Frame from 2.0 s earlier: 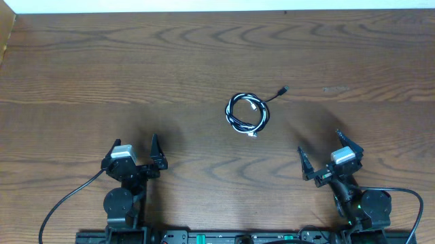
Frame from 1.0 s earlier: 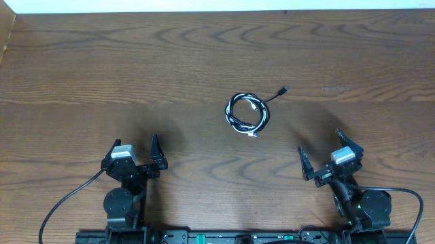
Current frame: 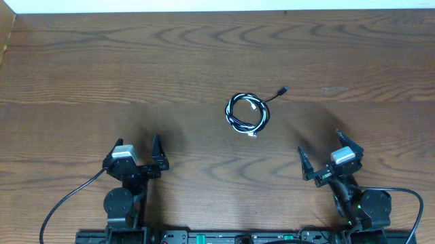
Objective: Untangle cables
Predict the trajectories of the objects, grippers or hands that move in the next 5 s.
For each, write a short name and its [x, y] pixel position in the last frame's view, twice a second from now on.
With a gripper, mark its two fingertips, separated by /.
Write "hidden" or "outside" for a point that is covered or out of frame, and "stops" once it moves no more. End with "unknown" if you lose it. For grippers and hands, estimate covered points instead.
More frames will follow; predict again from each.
robot's left gripper: [123, 140]/[157, 137] [127, 141]/[161, 139] [131, 123]/[166, 123] [155, 90]/[187, 95] [186, 76]/[218, 81] [211, 75]/[241, 83] [224, 91]/[241, 94] [230, 101]/[240, 103] [231, 100]/[235, 101] [231, 100]/[234, 101] [228, 102]/[230, 103]
robot's right gripper: [299, 148]/[334, 132] [299, 148]/[334, 132] [299, 148]/[333, 132] [300, 130]/[334, 116] [300, 106]/[335, 93] [296, 104]/[326, 94] [296, 108]/[316, 102] [298, 108]/[317, 103] [300, 109]/[317, 105] stops

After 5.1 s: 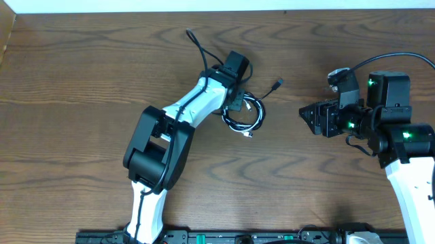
black cable: [247, 109] [242, 110] [225, 107] [220, 109] [220, 110] [220, 110] [224, 102] [242, 73] [248, 69] [251, 65] [253, 64]
white cable: [243, 114] [239, 114] [222, 112] [218, 113] [218, 113] [218, 113] [223, 107] [243, 83] [250, 77] [252, 73] [254, 69]
robot's left gripper: [229, 103]/[230, 103] [244, 92]/[245, 92] [246, 99]/[247, 100] [238, 113]/[247, 118] [229, 117]/[239, 125] [229, 118]/[238, 125] [235, 117]/[236, 118] [244, 83]/[245, 83] [253, 64]/[253, 64] [255, 58]/[255, 58] [255, 58]/[255, 58]
robot's right gripper: [300, 111]/[320, 106] [303, 102]/[320, 100] [303, 98]/[319, 101] [300, 105]/[316, 109] [301, 106]/[319, 111] [301, 106]/[320, 111] [301, 106]/[320, 111] [288, 91]/[303, 93] [275, 89]/[280, 89] [270, 73]/[270, 73] [252, 79]/[252, 79]

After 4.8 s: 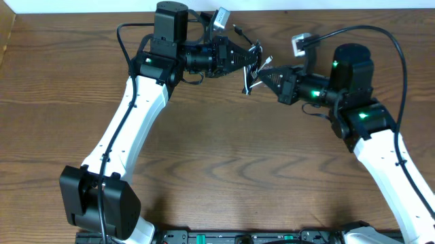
black cable: [252, 63] [255, 65] [261, 63] [264, 60] [262, 57] [261, 56] [262, 59] [268, 64] [274, 69] [279, 71] [285, 78]
white cable: [253, 70] [255, 67] [261, 62] [264, 65] [260, 59] [258, 53] [260, 56] [266, 64] [272, 73] [275, 77] [283, 83]
robot's left gripper: [255, 58]/[255, 58] [255, 59]/[256, 58] [269, 50]/[269, 50] [269, 49]/[270, 49] [266, 37]/[267, 36] [267, 28]/[267, 27] [267, 29]/[268, 28] [258, 50]/[259, 49] [251, 64]/[252, 64] [229, 71]/[245, 72] [224, 74]/[243, 76]
robot's right gripper: [258, 75]/[258, 75] [244, 78]/[244, 78] [249, 67]/[249, 67] [289, 61]/[293, 62] [273, 76]/[284, 79] [255, 74]/[266, 74] [260, 73]/[260, 73] [292, 74]/[292, 74] [297, 82]/[297, 82] [287, 86]/[287, 86] [287, 81]/[287, 81]

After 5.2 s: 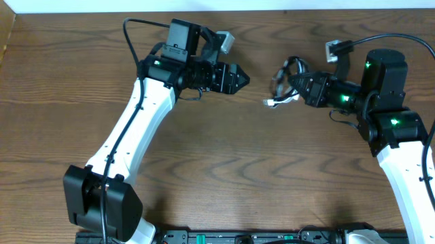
black cable: [287, 81] [297, 85] [290, 85] [278, 78] [277, 77] [276, 76] [277, 75] [278, 77] [276, 86] [270, 97] [265, 107]
white cable: [285, 85] [294, 89] [289, 89] [279, 81] [277, 80] [275, 80] [276, 80] [278, 83] [274, 93] [268, 104] [266, 111]
robot's left gripper: [231, 76]/[250, 80] [233, 77]/[252, 81] [249, 85]/[267, 91] [278, 89]/[292, 106] [267, 74]/[285, 87] [254, 68]/[274, 72] [249, 79]/[264, 79] [253, 87]/[267, 87] [251, 95]/[252, 95] [252, 84]/[254, 84] [248, 86]/[260, 89]
robot's right gripper: [290, 78]/[290, 78] [296, 67]/[296, 67] [307, 52]/[306, 54] [314, 56]/[314, 56] [324, 73]/[335, 87] [323, 92]/[345, 109] [325, 96]/[348, 112] [325, 98]/[348, 112] [324, 98]/[348, 112] [307, 100]/[328, 109] [305, 104]/[326, 112]

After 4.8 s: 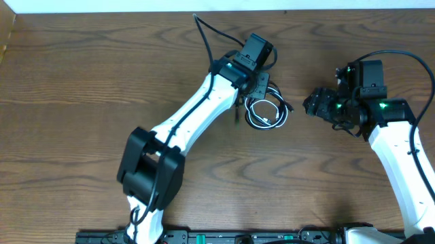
black cable: [265, 107] [265, 108] [265, 108] [265, 108] [265, 108] [265, 108] [265, 108] [267, 107] [262, 109] [246, 112] [244, 108]
white cable: [266, 111] [266, 111] [266, 111] [266, 111] [266, 111] [266, 111] [266, 111] [268, 111] [260, 111] [237, 111] [242, 92]
robot's left gripper: [252, 84]/[260, 86] [245, 99]/[257, 102] [249, 121]/[255, 121] [262, 125]/[267, 124] [256, 128]/[261, 126] [256, 126]/[261, 123] [251, 128]/[257, 125] [249, 120]/[250, 120] [251, 110]/[252, 110] [254, 78]/[256, 78] [252, 56]/[253, 57]
robot's right gripper: [305, 102]/[326, 111] [305, 104]/[326, 113] [305, 104]/[326, 113] [305, 104]/[326, 113] [305, 106]/[327, 115] [305, 107]/[327, 116] [305, 108]/[327, 117] [305, 108]/[327, 117] [298, 102]/[320, 108] [280, 89]/[295, 91] [265, 96]/[281, 99]

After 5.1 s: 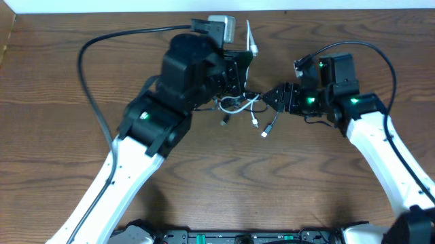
black cable: [245, 107] [241, 121] [245, 124] [247, 127] [244, 128] [242, 128] [242, 128] [242, 128] [242, 128] [242, 127] [243, 125]
white cable: [245, 87] [244, 96] [246, 100] [246, 106] [242, 118] [239, 129] [237, 130] [236, 131] [236, 131] [235, 130] [232, 126]
robot's left gripper: [251, 52]/[252, 52] [251, 42]/[253, 42] [251, 42]/[253, 42] [251, 44]/[252, 44] [239, 89]/[241, 89] [241, 90]/[259, 92] [238, 117]/[256, 130] [239, 135]/[251, 149] [252, 148]/[258, 161] [250, 151]/[250, 153] [251, 94]/[252, 95]
robot's right gripper: [264, 98]/[279, 102] [259, 102]/[274, 106] [262, 104]/[276, 110] [245, 110]/[254, 112] [251, 114]/[259, 114] [267, 110]/[278, 112] [273, 109]/[287, 112] [274, 110]/[288, 114] [274, 111]/[288, 115] [274, 112]/[290, 116] [269, 89]/[277, 91]

